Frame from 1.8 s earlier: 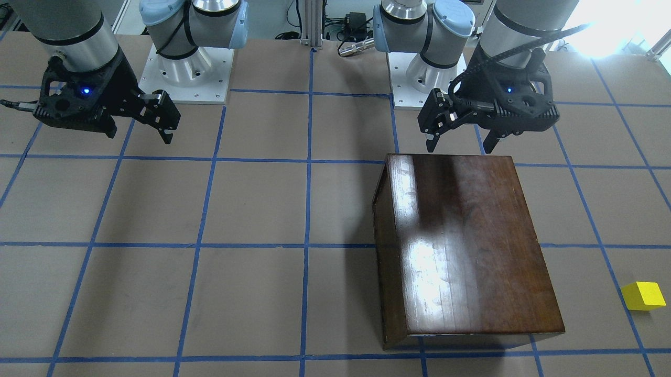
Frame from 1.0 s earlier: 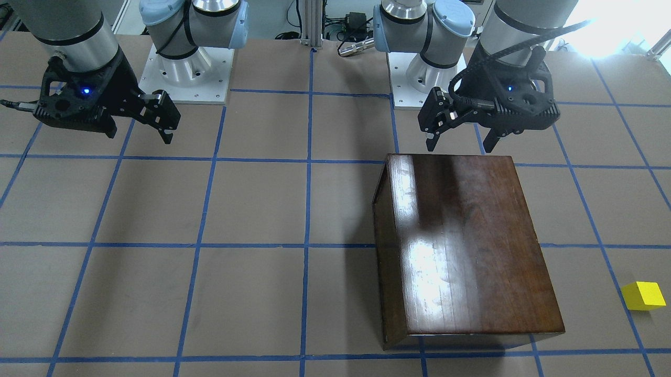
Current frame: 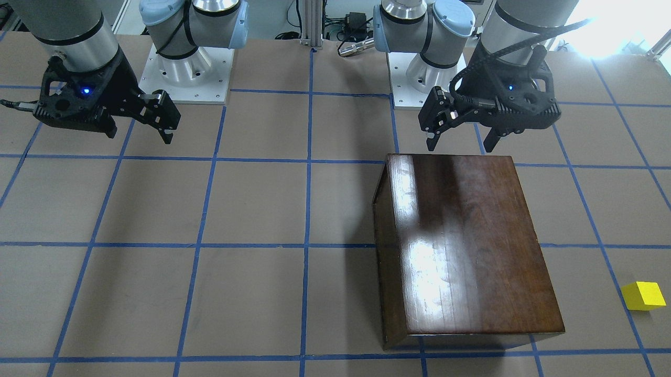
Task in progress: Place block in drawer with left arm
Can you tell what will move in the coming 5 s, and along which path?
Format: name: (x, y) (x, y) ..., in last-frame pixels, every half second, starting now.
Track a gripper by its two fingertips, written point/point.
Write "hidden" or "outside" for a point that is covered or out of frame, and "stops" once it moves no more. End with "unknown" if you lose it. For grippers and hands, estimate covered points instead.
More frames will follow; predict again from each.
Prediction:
robot's left gripper: (483, 150)/(431, 148) (483, 149)/(431, 148) (484, 150)/(432, 149) (495, 153)/(443, 152) (518, 158)/(469, 160) (560, 175)/(517, 177) (603, 194)/(560, 194) (628, 217)/(585, 213) (621, 233)/(582, 227) (597, 245)/(563, 240) (574, 253)/(545, 248)

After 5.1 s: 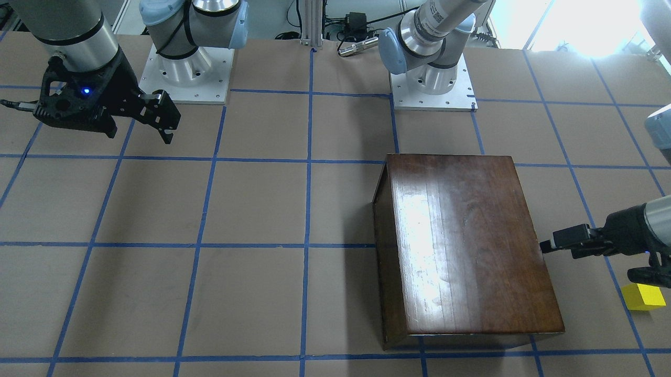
wooden drawer with metal handle: hidden hidden hidden hidden (491, 245) (501, 245) (512, 245) (519, 245) (527, 245) (533, 245) (533, 245)
robot's left gripper: (571, 253)/(542, 248) (559, 253)/(532, 248) (554, 254)/(527, 249) (552, 256)/(530, 252) (565, 256)/(541, 252) (575, 252)/(552, 249) (590, 245)/(565, 243) (604, 239)/(578, 237) (611, 236)/(583, 234) (614, 235)/(587, 233) (619, 234)/(592, 232)

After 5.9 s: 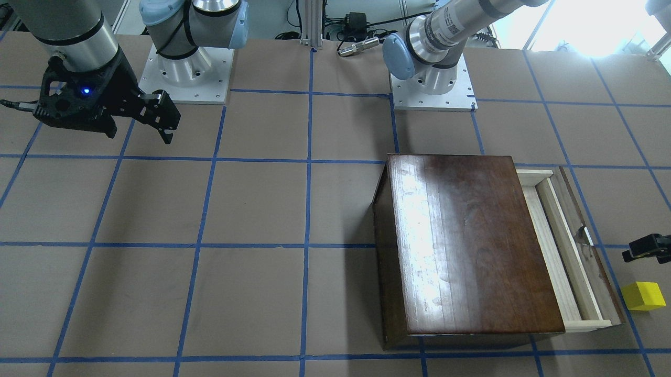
yellow block: (643, 296) (643, 296) (643, 296) (643, 296) (643, 296) (643, 296) (643, 296) (644, 296) (651, 291) (650, 269) (648, 244)
robot's left gripper: (657, 260)/(626, 259) (670, 276)/(638, 273) outside/(641, 286) (669, 291)/(636, 288) (663, 293)/(631, 291) (659, 294)/(628, 291) (655, 295)/(627, 292) (651, 294)/(630, 292) (659, 287)/(637, 285) (670, 263)/(647, 260) (667, 233)/(644, 230)

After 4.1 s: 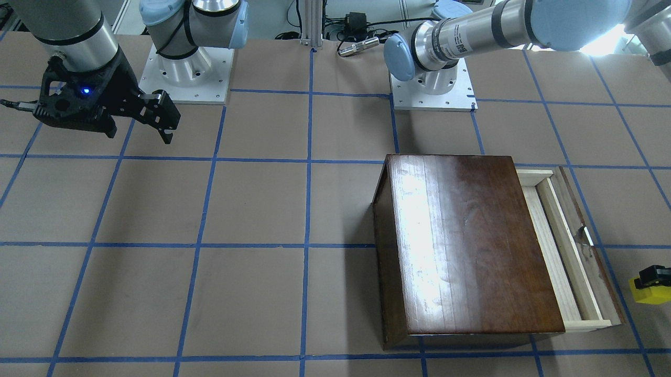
yellow block: (652, 290) (650, 264) (648, 239) (643, 219) (613, 221) (588, 226) (570, 232) (565, 237) (559, 242) stops
robot's left gripper: (662, 283)/(640, 281) (670, 257)/(647, 254) (665, 228)/(642, 226) (650, 215)/(625, 213) (623, 216)/(598, 215) (594, 220)/(569, 220) (575, 227)/(552, 229) (567, 232)/(544, 234) (563, 236)/(540, 238) (561, 239)/(537, 240) (574, 236)/(535, 237)

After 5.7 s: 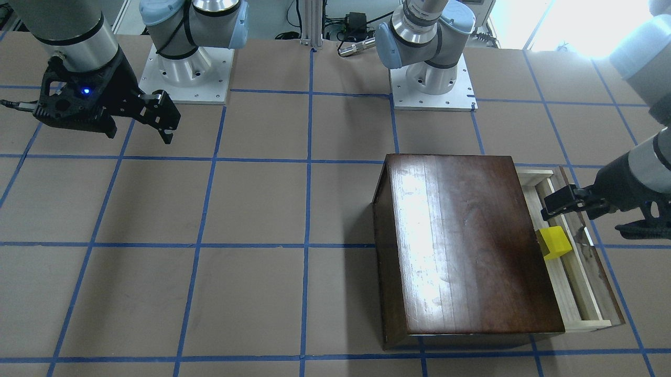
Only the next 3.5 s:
robot's left gripper: (585, 215)/(543, 216) (586, 178)/(540, 178) (557, 155)/(510, 157) (505, 152)/(456, 153) (486, 150)/(435, 147) (488, 147)/(436, 144) stops

